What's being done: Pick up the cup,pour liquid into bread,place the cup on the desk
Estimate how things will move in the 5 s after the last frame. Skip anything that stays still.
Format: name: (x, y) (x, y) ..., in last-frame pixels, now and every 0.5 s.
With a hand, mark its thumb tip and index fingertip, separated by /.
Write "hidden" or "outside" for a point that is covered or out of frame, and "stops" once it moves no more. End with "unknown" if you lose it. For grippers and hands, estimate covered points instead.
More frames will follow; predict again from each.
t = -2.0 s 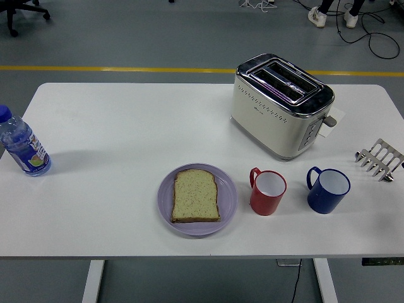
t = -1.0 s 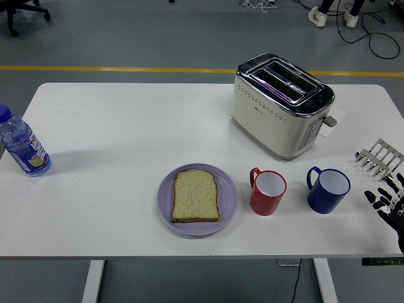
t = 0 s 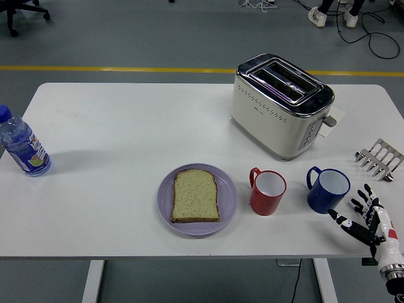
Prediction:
blue mug: (328, 191) (328, 191) (328, 191) (329, 190) (329, 190) (329, 189) (329, 189) (329, 189) (330, 188) (331, 187) (335, 185)
black and white robot hand: (330, 211)/(366, 186) (326, 206)/(361, 181) (321, 201)/(357, 173) (318, 197)/(355, 170) (315, 195)/(352, 167) (311, 193)/(348, 167) (308, 194)/(345, 167) (309, 192)/(346, 166) (310, 188)/(347, 162) (311, 186)/(346, 163) (318, 180)/(347, 162)

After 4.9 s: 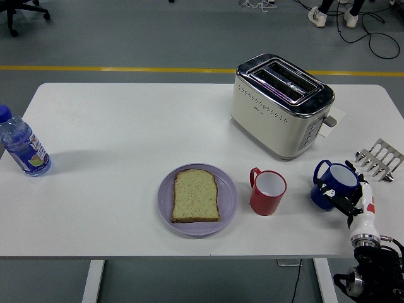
blue mug: (335, 186) (338, 182) (339, 173) (330, 155) (309, 142) (293, 135) (264, 130) (240, 131) (236, 145) (240, 150) (234, 157)
black and white robot hand: (317, 181)/(347, 162) (323, 177)/(347, 161) (322, 169)/(344, 152) (311, 154)/(333, 132) (289, 143)/(310, 116) (271, 139)/(290, 109) (243, 142)/(256, 106) (226, 151)/(226, 113) (229, 166)/(218, 130) (236, 171)/(220, 137) (232, 177)/(212, 145)

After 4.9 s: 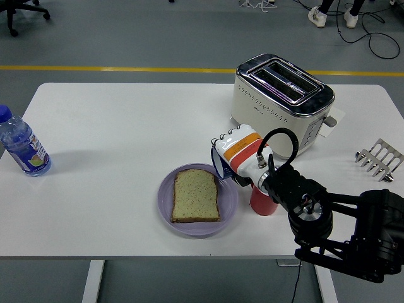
blue mug: (234, 157) (232, 154) (237, 133) (263, 133) (296, 127) (340, 126) (352, 150) (347, 166) (336, 177) (331, 182) (329, 186)
black and white robot hand: (233, 177)/(213, 146) (230, 175)/(211, 141) (223, 154)/(223, 114) (243, 139)/(261, 104) (277, 125)/(300, 99) (318, 127)/(341, 100) (330, 151)/(354, 125) (325, 166)/(349, 142) (316, 176)/(338, 153) (311, 181)/(332, 159) (309, 185)/(330, 163)

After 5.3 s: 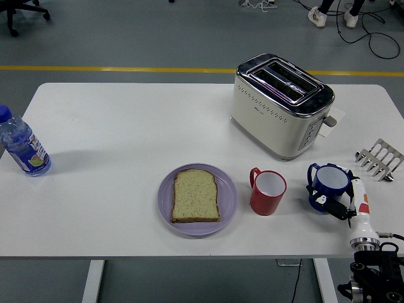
black and white robot hand: (308, 187)/(329, 165) (307, 189)/(335, 161) (307, 187)/(336, 158) (307, 186)/(338, 157) (307, 188)/(337, 158) (310, 187)/(341, 155) (314, 182)/(347, 148) (324, 164)/(358, 127) (355, 140)/(376, 117) (375, 150)/(365, 126) (386, 151)/(373, 130)

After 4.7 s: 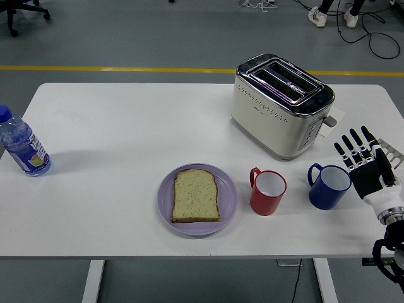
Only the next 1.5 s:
black and white robot hand: (379, 150)/(364, 128) (391, 152)/(379, 131) (396, 157)/(385, 137) (399, 162)/(388, 143)

